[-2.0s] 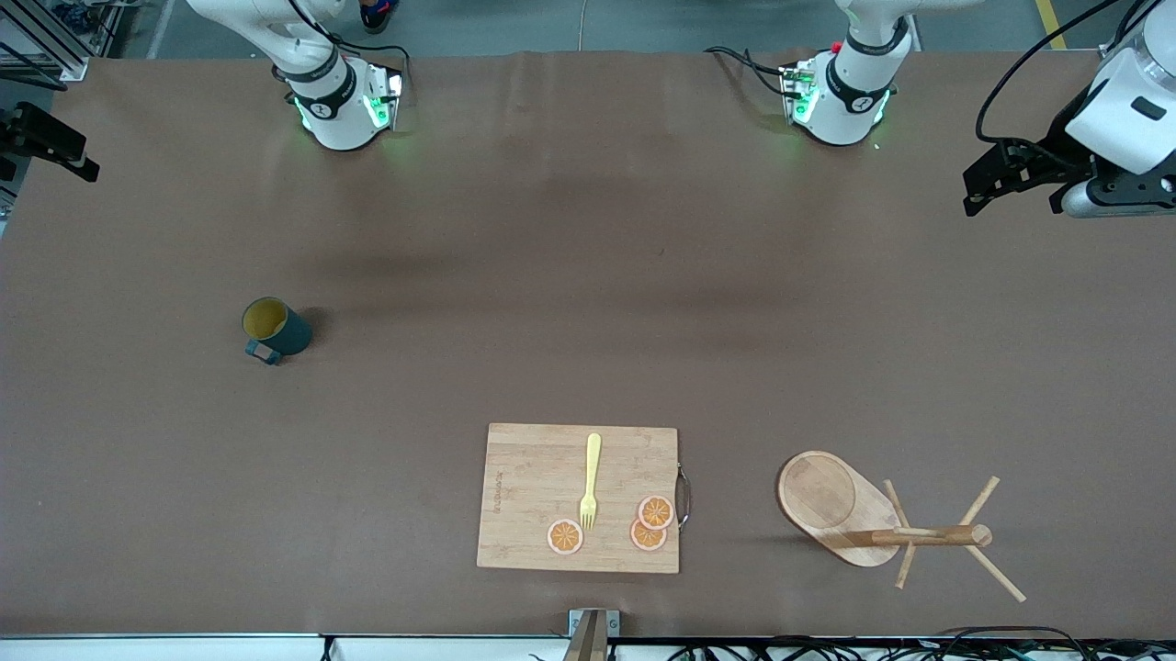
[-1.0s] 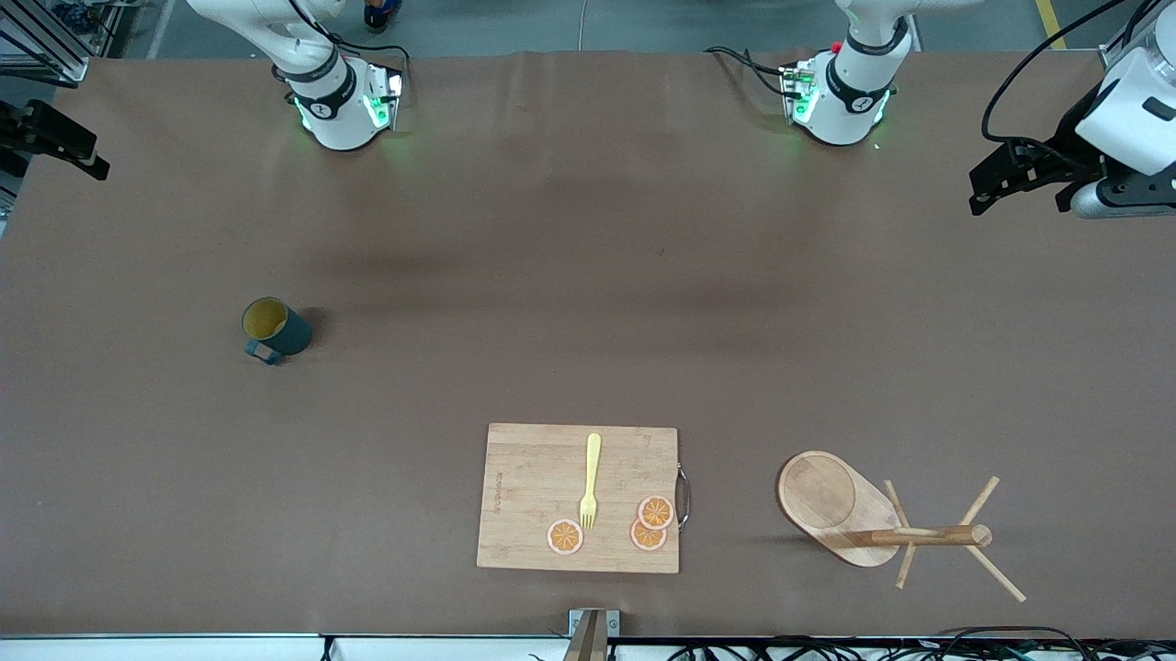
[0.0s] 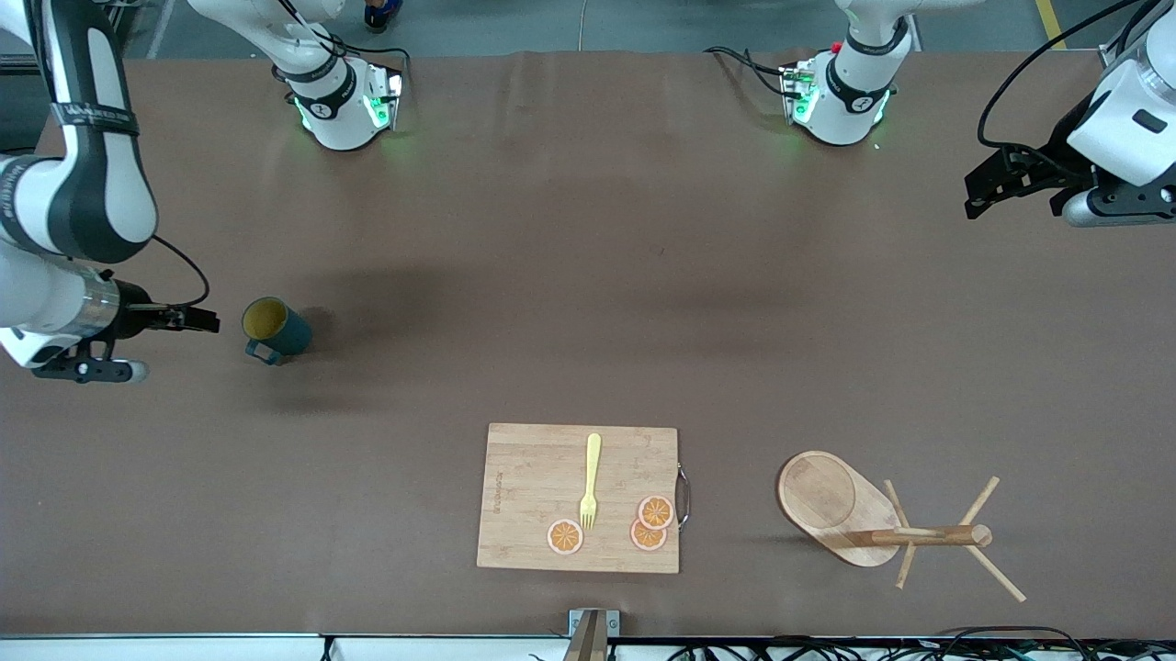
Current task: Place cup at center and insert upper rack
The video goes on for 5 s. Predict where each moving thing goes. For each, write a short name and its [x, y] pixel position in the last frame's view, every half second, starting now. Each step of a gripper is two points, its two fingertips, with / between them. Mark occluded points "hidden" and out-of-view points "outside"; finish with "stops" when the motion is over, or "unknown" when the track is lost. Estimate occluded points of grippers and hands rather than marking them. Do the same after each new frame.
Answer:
teal mug with yellow interior: [277, 330] [277, 330] [277, 330] [277, 330] [278, 330] [292, 322] [338, 312] [454, 296] [539, 294] [596, 301] [621, 300]
robot's left gripper: [970, 213]/[1049, 210] [972, 214]/[1049, 211] [982, 216]/[1060, 211] [998, 218]/[1075, 211] [995, 218]/[1072, 211] [994, 219]/[1070, 212] [993, 219]/[1069, 212] [990, 220]/[1066, 213] [984, 228]/[1059, 222] [982, 232]/[1056, 227] [976, 238]/[1050, 232]
robot's right gripper: [155, 323]/[211, 326] [195, 327]/[247, 314] [212, 333]/[260, 312] [221, 336]/[263, 317] [234, 335]/[258, 325] [257, 323]/[260, 322] [304, 307]/[306, 307] [435, 280]/[437, 282] [530, 270]/[531, 273] [602, 275]/[602, 277] [618, 275]/[619, 277]

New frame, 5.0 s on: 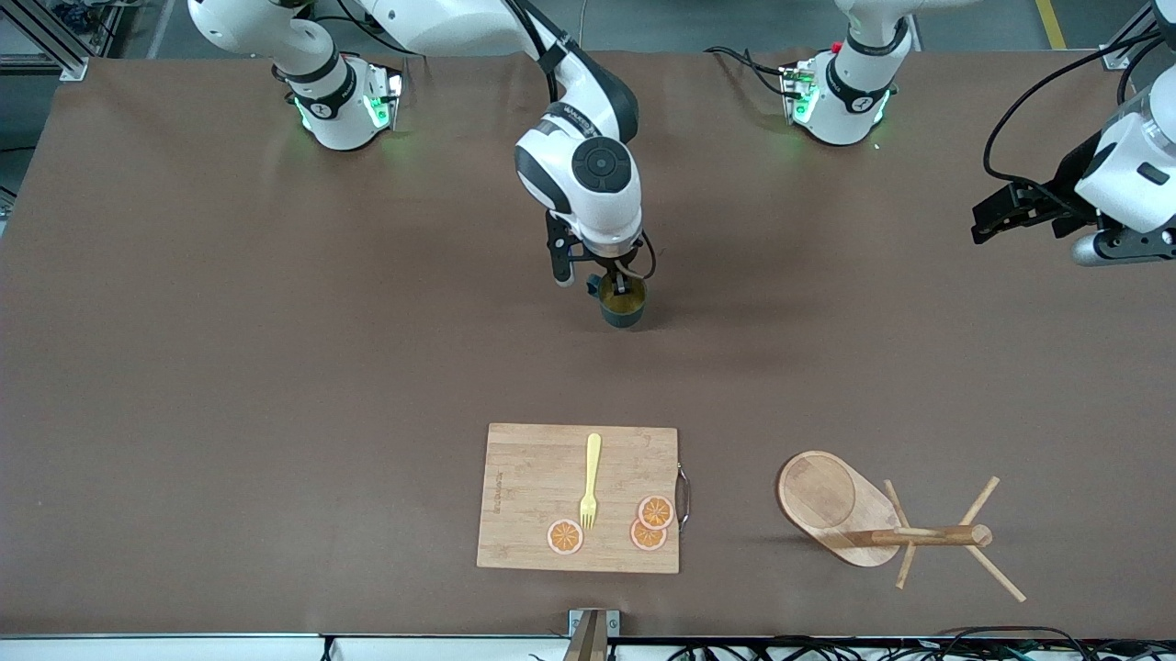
robot's left gripper: [977, 237]/[1051, 232] [950, 255]/[1022, 252] [912, 267]/[983, 268] [876, 265]/[947, 260] [738, 274]/[800, 255] [726, 279]/[787, 259] [690, 272]/[748, 250] [632, 273]/[682, 244] [587, 261]/[627, 231] [572, 271]/[604, 242] [574, 282]/[599, 255]
robot's right gripper: [618, 276]/[618, 278] [617, 265]/[617, 267] [618, 264]/[619, 266] [616, 258]/[617, 265] [619, 243]/[622, 273] [616, 230]/[622, 274] [567, 229]/[585, 276] [428, 277]/[470, 315] [291, 301]/[350, 316] [159, 305]/[223, 305] [77, 292]/[148, 291]

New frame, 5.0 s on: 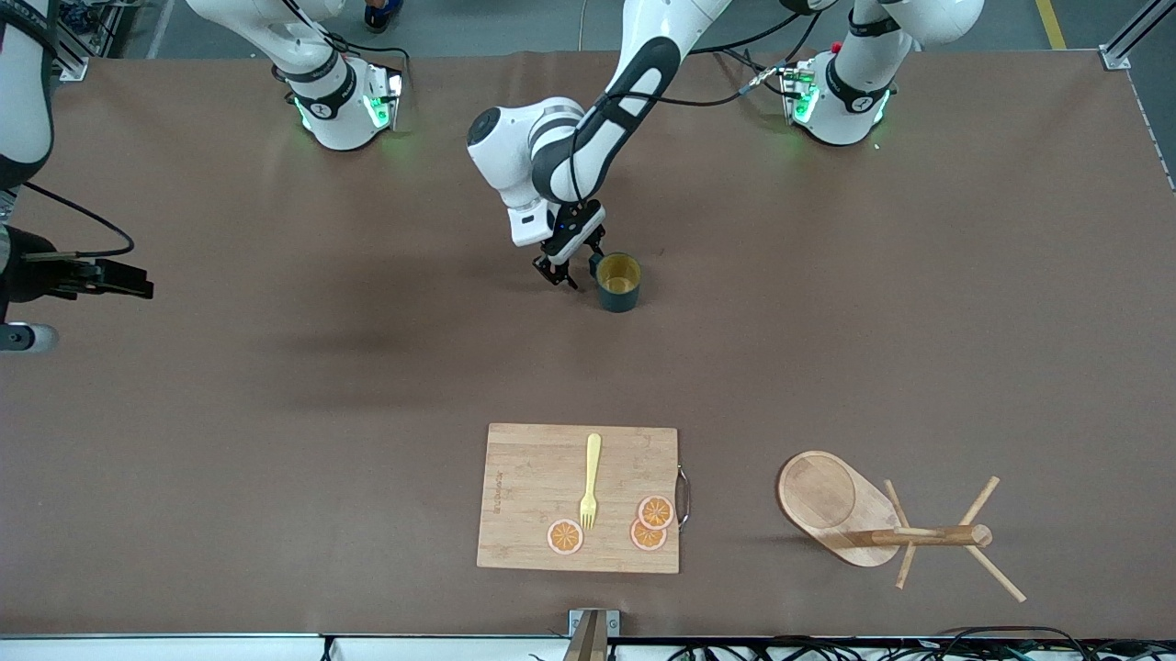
teal mug with yellow interior: [617, 283] [617, 283] [615, 285] [615, 288] [637, 307] [751, 348] [799, 389] [847, 430] [856, 459] [857, 474] [871, 483]
robot's left gripper: [574, 282]/[599, 255] [585, 277]/[607, 251] [594, 275]/[610, 256] [596, 274]/[603, 267] [602, 289]/[610, 280] [721, 327]/[727, 316] [839, 378]/[840, 365] [887, 415]/[883, 401] [841, 440]/[837, 424] [846, 456]/[842, 441] [860, 466]/[856, 452]
robot's right gripper: [75, 291]/[145, 291] [40, 292]/[114, 291] [42, 281]/[116, 280] [43, 280]/[116, 280] [38, 264]/[112, 269] [18, 221]/[96, 225] [18, 194]/[98, 196] [23, 187]/[102, 188] [10, 174]/[92, 175] stops

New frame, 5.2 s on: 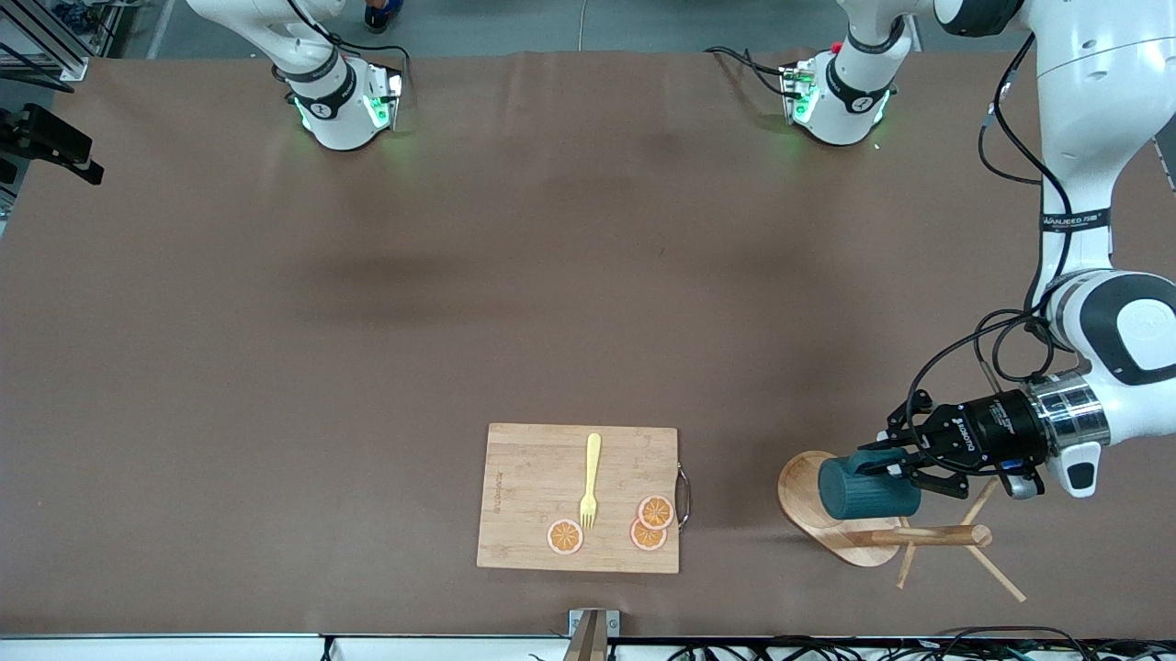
teal mug with yellow interior: [871, 487] [874, 488] [872, 488] [860, 492] [849, 494] [847, 494] [854, 499] [862, 508] [876, 516] [902, 521] [905, 510]
robot's left gripper: [864, 469]/[859, 455] [869, 472]/[864, 458] [868, 472]/[862, 457] [860, 473]/[855, 459] [840, 476]/[835, 461] [839, 475]/[834, 461] [844, 477]/[839, 463] [852, 487]/[847, 472] [875, 495]/[870, 481] [903, 501]/[896, 486] [902, 488]/[897, 474]

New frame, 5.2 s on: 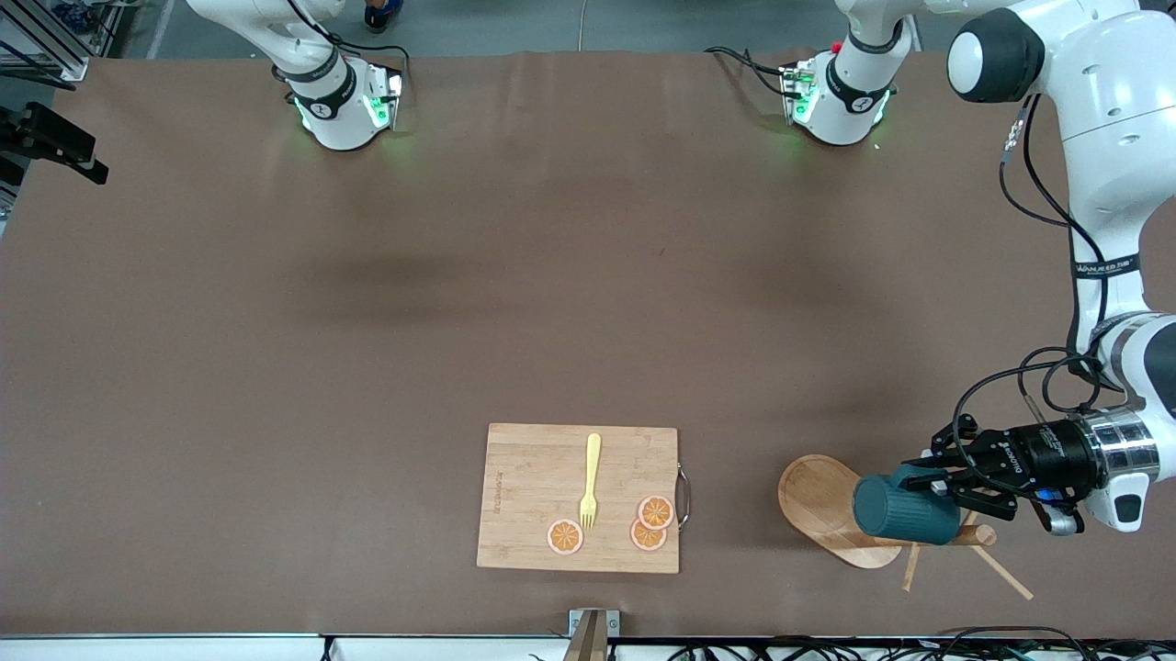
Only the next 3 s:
teal mug with yellow interior: [906, 507] [903, 518] [899, 529] stops
robot's left gripper: [908, 484]/[903, 471] [915, 483]/[910, 470] [912, 496]/[896, 449] [907, 419]/[923, 373] [992, 291]/[1066, 274] [1057, 250]/[1140, 244] [1015, 219]/[1093, 209]

